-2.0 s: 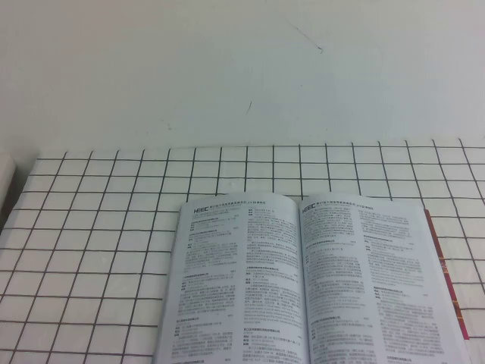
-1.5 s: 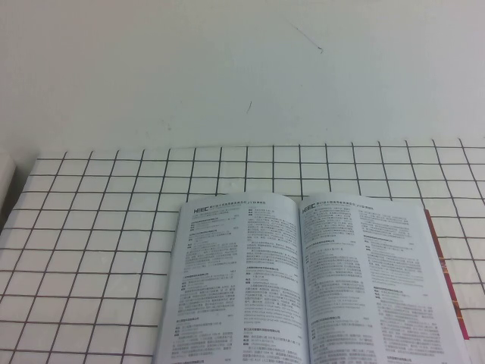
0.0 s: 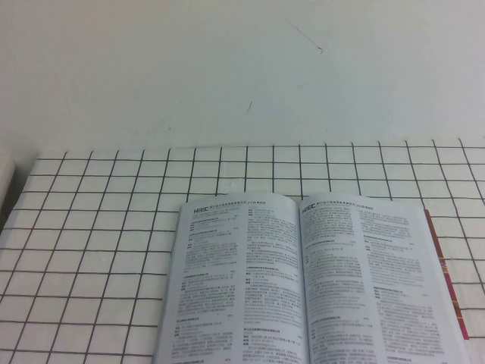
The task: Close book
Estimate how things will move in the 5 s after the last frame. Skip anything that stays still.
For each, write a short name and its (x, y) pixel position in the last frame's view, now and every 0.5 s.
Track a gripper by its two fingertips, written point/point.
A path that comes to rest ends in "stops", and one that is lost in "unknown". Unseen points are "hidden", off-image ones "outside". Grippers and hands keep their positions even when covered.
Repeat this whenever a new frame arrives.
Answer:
white catalogue book: (306, 284) (306, 284) (306, 284) (306, 284) (306, 284) (306, 284) (306, 284) (310, 283) (314, 283) (318, 281) (343, 274)
left gripper: outside outside outside outside (61, 268)/(55, 253) (130, 278)/(124, 259) (154, 292)/(146, 271) (168, 298)/(161, 279) (182, 303)/(175, 286) (199, 307)/(191, 292) (288, 237)/(284, 228)
right gripper: outside outside outside outside outside (419, 274)/(416, 259) (327, 275)/(322, 262) (328, 288)/(323, 276) (329, 301)/(324, 290) (330, 309)/(324, 299) (335, 308)/(330, 298)

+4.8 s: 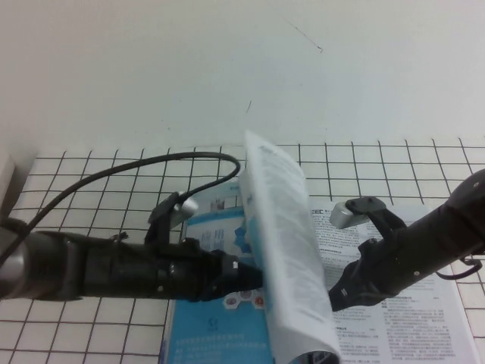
white catalogue book: (327, 275) (365, 271) (378, 280) (389, 287) stops
left gripper: (267, 281)/(261, 273) (320, 171)/(318, 162) (228, 180)/(224, 172) (130, 224)/(125, 215) (67, 295)/(59, 286) (69, 321)/(60, 314) (63, 347)/(55, 341) (41, 360)/(32, 356) outside outside outside
right gripper: (331, 309)/(326, 299) (342, 306)/(336, 296) outside outside outside outside outside outside outside outside outside

